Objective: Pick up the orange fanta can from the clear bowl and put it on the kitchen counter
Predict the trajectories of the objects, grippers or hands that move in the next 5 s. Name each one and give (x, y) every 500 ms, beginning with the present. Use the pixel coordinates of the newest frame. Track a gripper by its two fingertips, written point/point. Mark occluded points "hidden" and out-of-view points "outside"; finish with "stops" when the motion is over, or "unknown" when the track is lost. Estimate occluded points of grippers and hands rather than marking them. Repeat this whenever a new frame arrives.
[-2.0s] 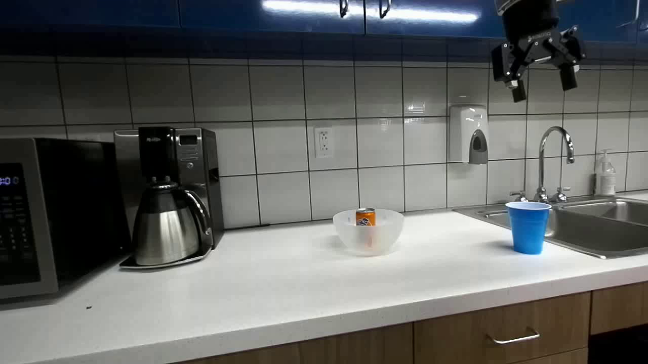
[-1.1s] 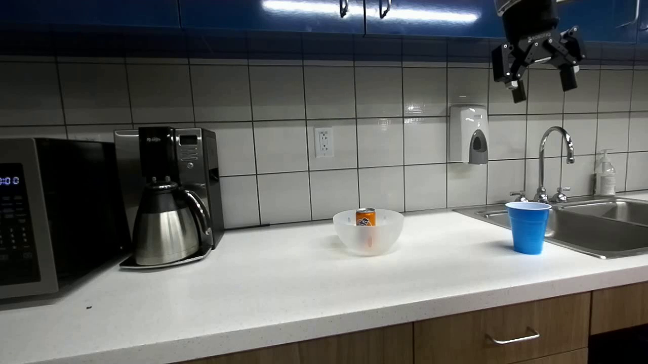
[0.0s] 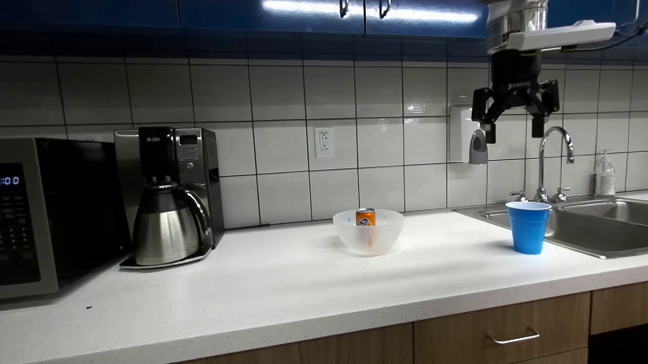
gripper: (536, 137)/(494, 143) (508, 162)/(468, 165) (487, 179)/(449, 182) (463, 189)/(430, 191) (443, 200)/(413, 203) (426, 204)/(398, 207) (411, 207)/(385, 211) (401, 211)/(377, 214) (393, 215)/(369, 219) (389, 217)/(366, 221) (383, 222)/(360, 225)

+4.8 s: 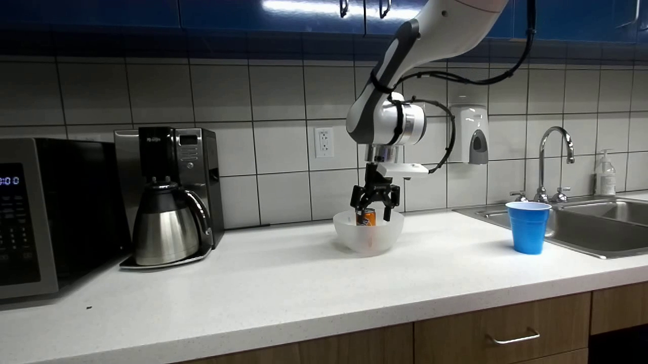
orange Fanta can: (367, 229) (367, 229) (367, 229) (366, 220) (365, 208) (364, 196) (368, 184) (380, 176) (399, 171) (426, 172) (452, 182)
gripper: (385, 220)/(362, 224) (380, 224)/(358, 227) (375, 225)/(360, 228) (375, 225)/(360, 227) (373, 215)/(358, 217) (371, 196)/(356, 198) (374, 183)/(359, 185) (387, 176)/(371, 178) (406, 169)/(389, 171) (437, 169)/(419, 172) (462, 180)/(443, 184)

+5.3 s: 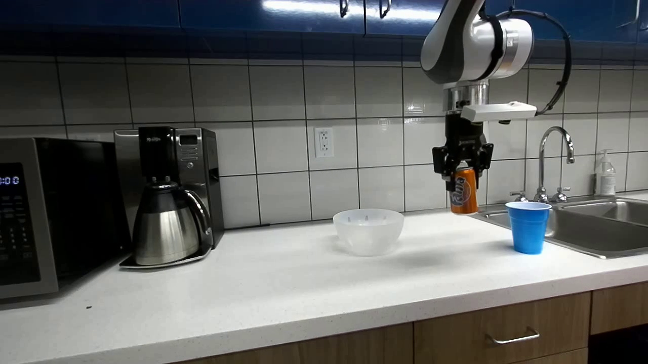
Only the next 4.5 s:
orange Fanta can: (463, 190) (472, 202) (476, 217) (481, 229) (488, 237) (492, 241) (494, 243) stops
gripper: (472, 188)/(452, 192) (482, 201)/(461, 203) (486, 215)/(464, 217) (491, 227)/(470, 229) (498, 235)/(477, 237) (504, 240)/(483, 242) (509, 234)/(477, 237) (498, 215)/(467, 219) (487, 196)/(457, 198) (487, 180)/(454, 179)

